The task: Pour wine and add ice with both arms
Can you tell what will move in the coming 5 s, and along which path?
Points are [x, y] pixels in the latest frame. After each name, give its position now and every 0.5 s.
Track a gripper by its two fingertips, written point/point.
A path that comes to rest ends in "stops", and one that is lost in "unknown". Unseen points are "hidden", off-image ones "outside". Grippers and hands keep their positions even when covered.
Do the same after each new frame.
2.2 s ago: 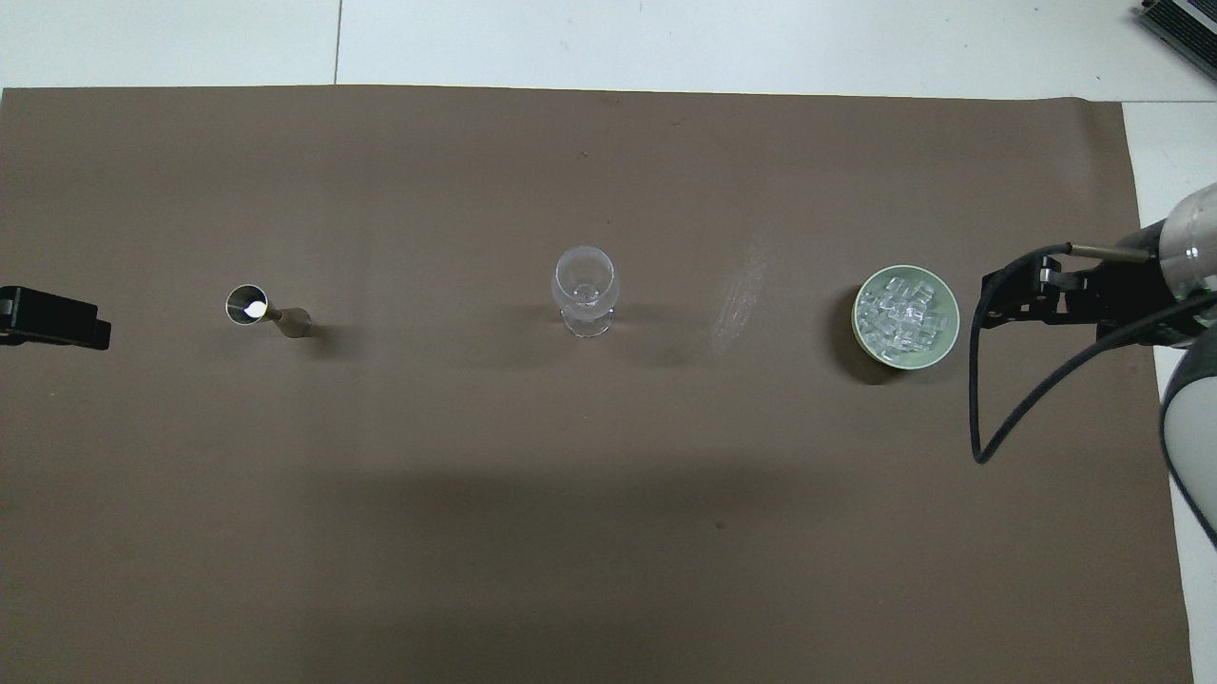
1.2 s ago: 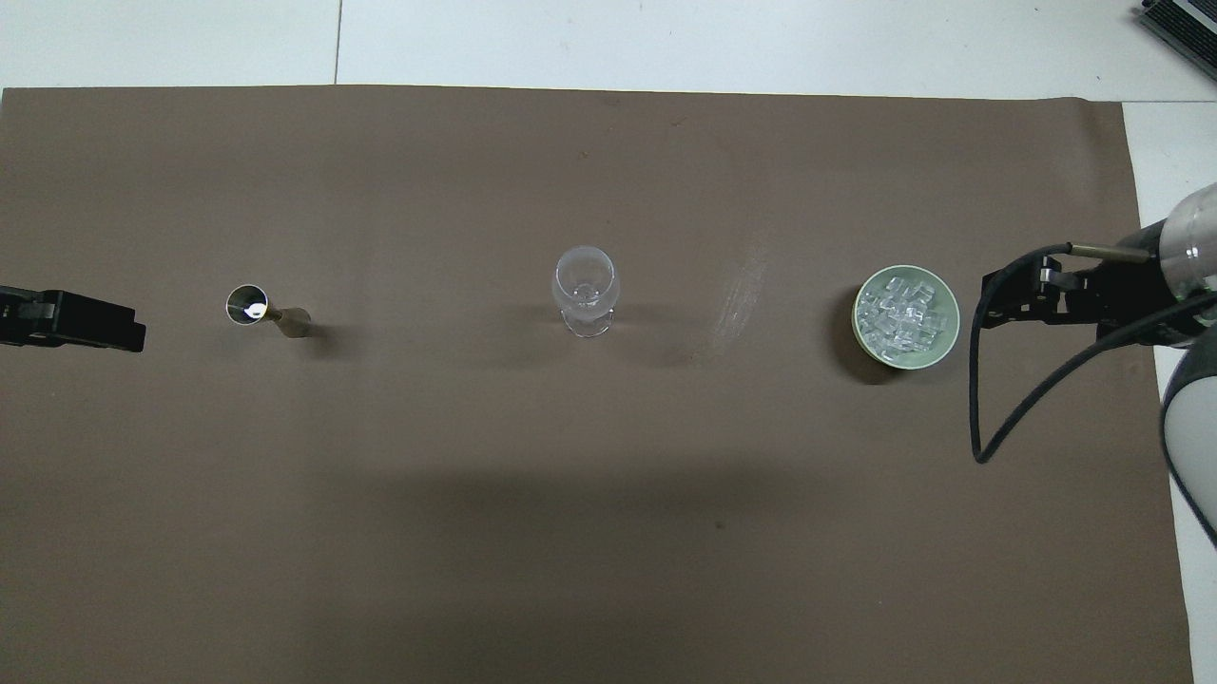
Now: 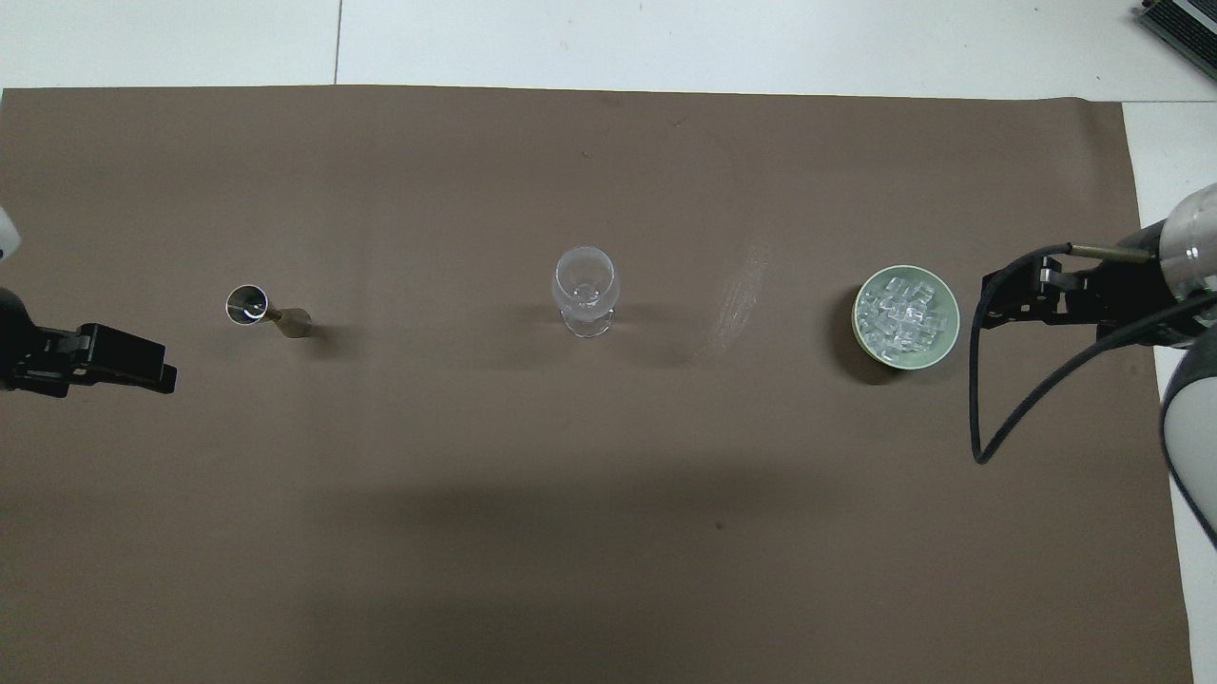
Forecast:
robot's left gripper: [167, 377]/[67, 382] [173, 373]/[73, 400] [190, 334]/[113, 389] [188, 299]/[140, 375] [175, 274]/[148, 355] [183, 264]/[169, 343] [182, 264]/[182, 339] [221, 262]/[225, 331] [247, 262]/[250, 330] [256, 271]/[258, 338] [267, 279]/[267, 345]

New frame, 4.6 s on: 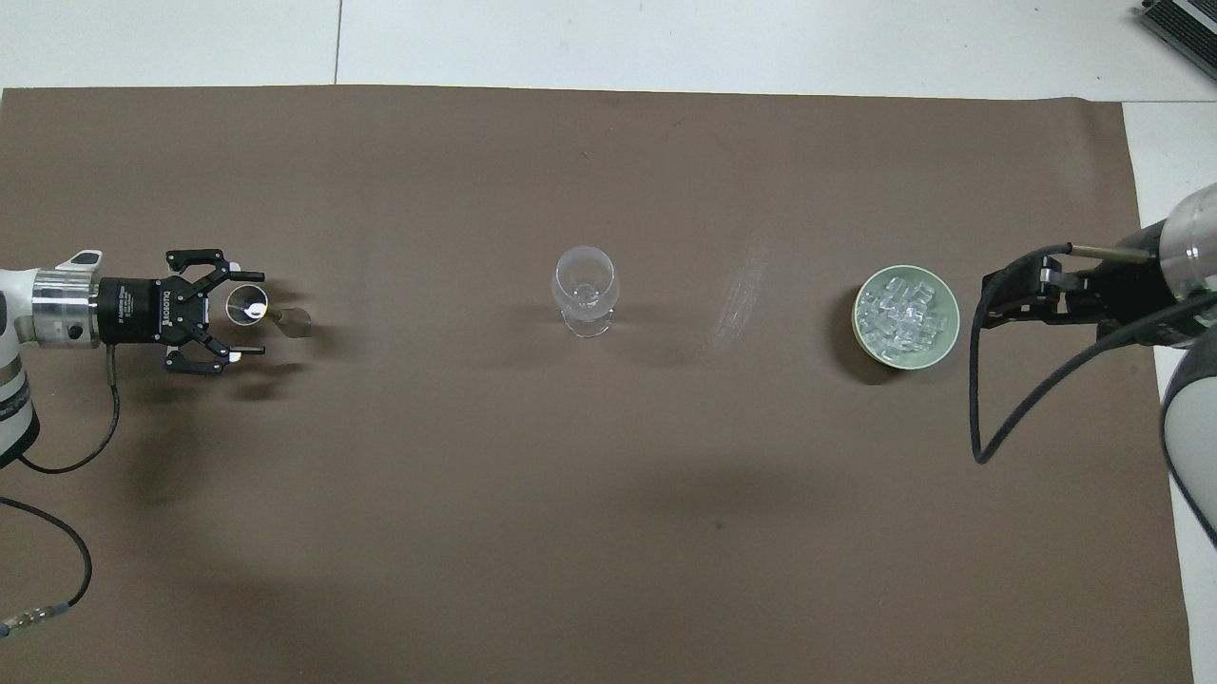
steel jigger: [268, 313] [268, 313] [268, 313] [268, 313] [268, 313] [268, 317] [269, 320] [269, 315] [278, 295] [308, 273] [328, 261]
robot's left gripper: [261, 275]/[262, 342] [268, 280]/[268, 346] [274, 282]/[272, 348] [279, 289]/[278, 342] [281, 293]/[280, 338] [284, 303]/[284, 329] [285, 309]/[285, 324] [287, 308]/[287, 323] [294, 284]/[293, 300] [333, 263]/[332, 280] [350, 256]/[350, 273]

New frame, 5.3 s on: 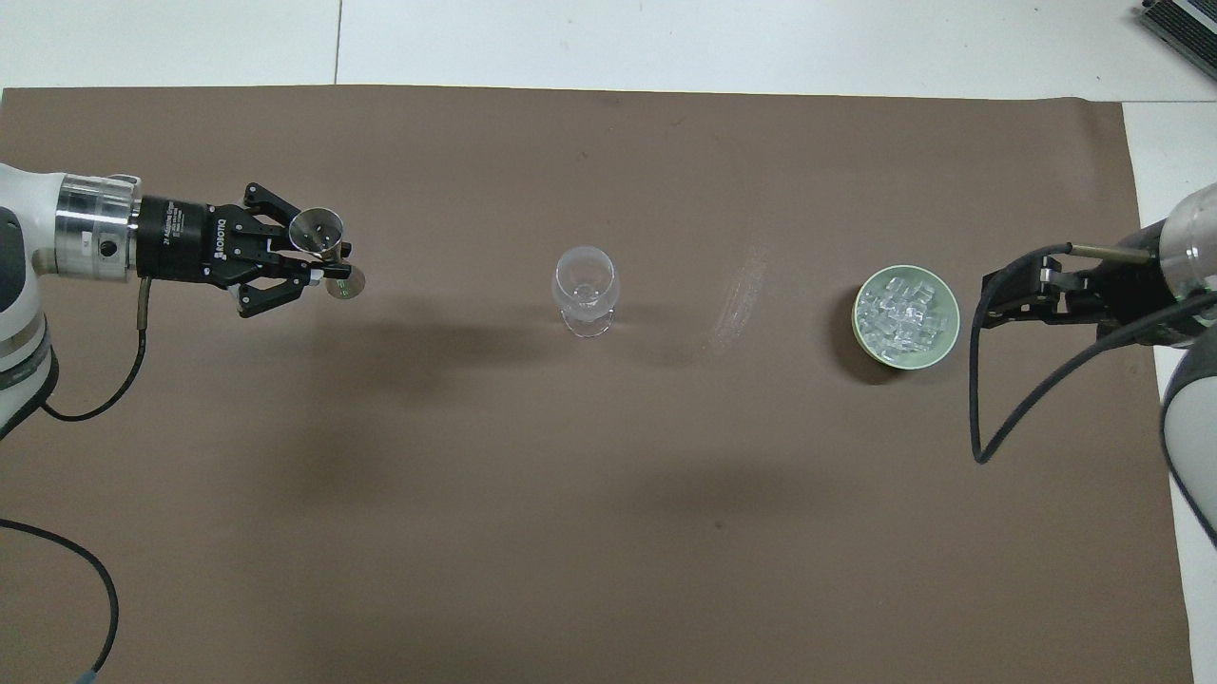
steel jigger: [329, 253] [353, 249] [440, 258] [503, 258] [523, 262] [525, 261] [530, 253] [545, 253] stops
robot's left gripper: [347, 248]/[347, 265] [373, 244]/[373, 261] [456, 253]/[456, 271] [513, 253]/[514, 271] [534, 254]/[536, 272] [531, 256]/[532, 274] [530, 244]/[531, 263] [549, 244]/[549, 263] [538, 239]/[537, 258] [537, 227]/[536, 246] [544, 231]/[542, 250]

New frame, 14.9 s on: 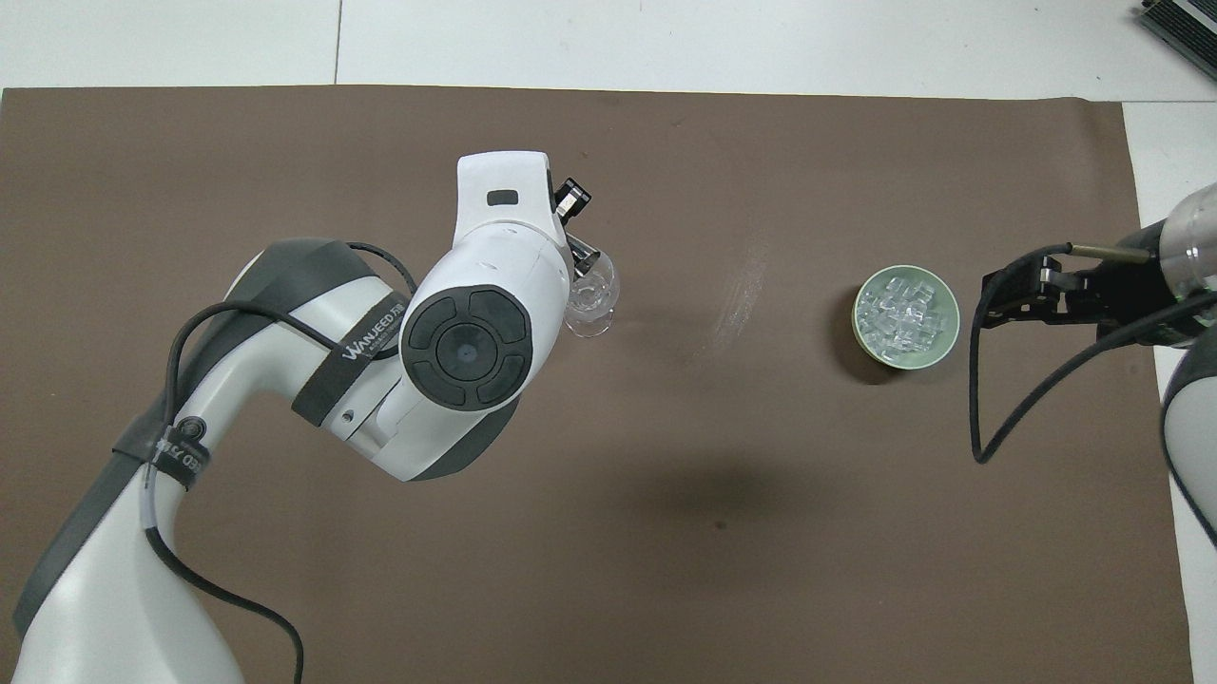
steel jigger: [572, 247] [571, 249] [572, 253] [574, 256] [567, 261] [550, 279] [465, 247] [382, 226] [309, 236] [262, 258] [238, 270]
robot's left gripper: [549, 210]/[537, 224] [548, 212]/[536, 226] [549, 216]/[537, 230] [552, 218]/[539, 232] [548, 227]/[536, 242] [538, 257]/[532, 275] [466, 239]/[466, 258] [396, 220]/[399, 237] [319, 227]/[323, 243] [266, 256]/[269, 271] [256, 260]/[259, 275]
robot's right gripper: [1100, 335]/[991, 314] [1100, 335]/[991, 314] [1100, 335]/[991, 314] [1100, 335]/[991, 314] [1100, 335]/[991, 314] [1100, 335]/[991, 314] [1100, 335]/[991, 314] [1100, 335]/[991, 314] [1100, 335]/[991, 314] [1112, 334]/[1003, 311] [1129, 305]/[1021, 289]

